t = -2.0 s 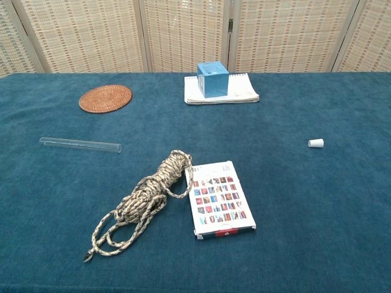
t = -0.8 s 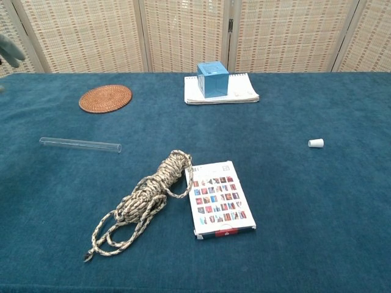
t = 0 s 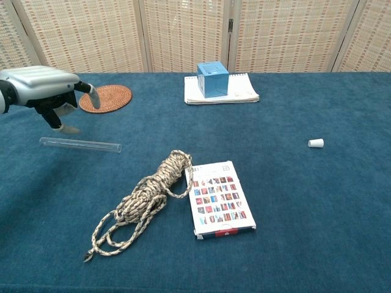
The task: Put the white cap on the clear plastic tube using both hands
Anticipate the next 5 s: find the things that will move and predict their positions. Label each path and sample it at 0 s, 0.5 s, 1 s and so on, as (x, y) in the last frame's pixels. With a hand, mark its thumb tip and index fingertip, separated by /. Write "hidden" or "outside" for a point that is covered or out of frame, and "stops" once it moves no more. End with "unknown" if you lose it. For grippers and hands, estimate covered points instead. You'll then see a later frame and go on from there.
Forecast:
clear plastic tube: (81, 145) (81, 145) (81, 145) (80, 146) (81, 140) (81, 128) (80, 121) (77, 122) (73, 124) (69, 127) (67, 129)
white cap: (316, 143) (316, 143) (316, 143) (316, 143) (316, 143) (316, 143) (316, 143) (316, 143) (316, 143) (312, 143) (304, 142)
left robot hand: (79, 131)/(97, 107) (82, 145)/(96, 129) (84, 147)/(92, 139) (85, 151)/(91, 144) (86, 145)/(90, 137) (86, 133)/(90, 125) (84, 126)/(89, 118) (81, 128)/(86, 119) (77, 129)/(82, 121) (73, 132)/(78, 124) (71, 134)/(78, 126)
right robot hand: outside outside outside outside outside outside outside (379, 112)/(354, 126) (362, 122)/(341, 135) (341, 129)/(323, 143) (329, 125)/(311, 139)

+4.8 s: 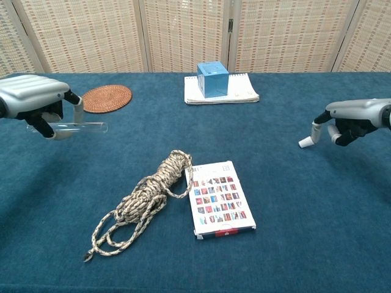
clear plastic tube: (67, 128) (68, 129) (67, 128) (66, 127) (66, 131) (66, 134) (66, 135) (65, 136) (69, 132) (90, 119) (128, 103)
white cap: (306, 142) (301, 141) (301, 141) (301, 141) (301, 141) (301, 141) (301, 141) (301, 141) (299, 129) (281, 87) (246, 48)
left robot hand: (71, 134)/(78, 125) (71, 135)/(78, 126) (70, 133)/(77, 125) (70, 133)/(76, 124) (71, 137)/(77, 128) (70, 140)/(75, 131) (69, 141)/(75, 132) (69, 143)/(74, 133) (72, 137)/(78, 129) (92, 123)/(97, 115) (129, 106)/(132, 100)
right robot hand: (331, 127)/(314, 142) (327, 121)/(307, 136) (327, 114)/(308, 107) (324, 114)/(308, 91) (314, 137)/(304, 123) (307, 142)/(299, 131) (303, 143)/(297, 134) (302, 142)/(297, 135) (299, 130)/(294, 123) (282, 87)/(276, 79) (249, 48)/(243, 38)

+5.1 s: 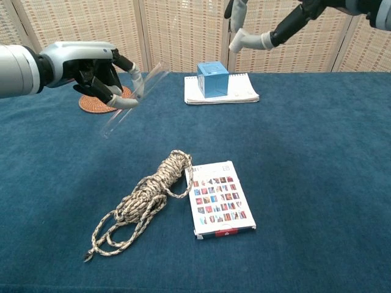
clear plastic tube: (136, 100) (155, 98) (164, 100) (166, 103) (166, 103) (166, 106) (164, 104) (141, 116) (131, 131) (139, 138) (143, 142)
white cap: (239, 40) (211, 41) (208, 48) (206, 54) (203, 58) (200, 62) (212, 79) (187, 103) (174, 132) (179, 141) (182, 145)
left robot hand: (137, 103)/(139, 96) (157, 102)/(159, 96) (166, 104)/(168, 98) (167, 107)/(170, 100) (168, 107)/(170, 100) (170, 107)/(172, 101) (169, 109)/(171, 103) (145, 120)/(148, 113) (136, 136)/(139, 128) (143, 143)/(145, 136) (144, 144)/(151, 132)
right robot hand: (241, 40)/(236, 31) (213, 41)/(207, 31) (210, 48)/(203, 38) (209, 54)/(203, 43) (206, 58)/(200, 48) (202, 62)/(196, 53) (201, 60)/(218, 55) (227, 59)/(224, 46) (272, 54)/(270, 42) (290, 60)/(287, 48) (305, 59)/(302, 46)

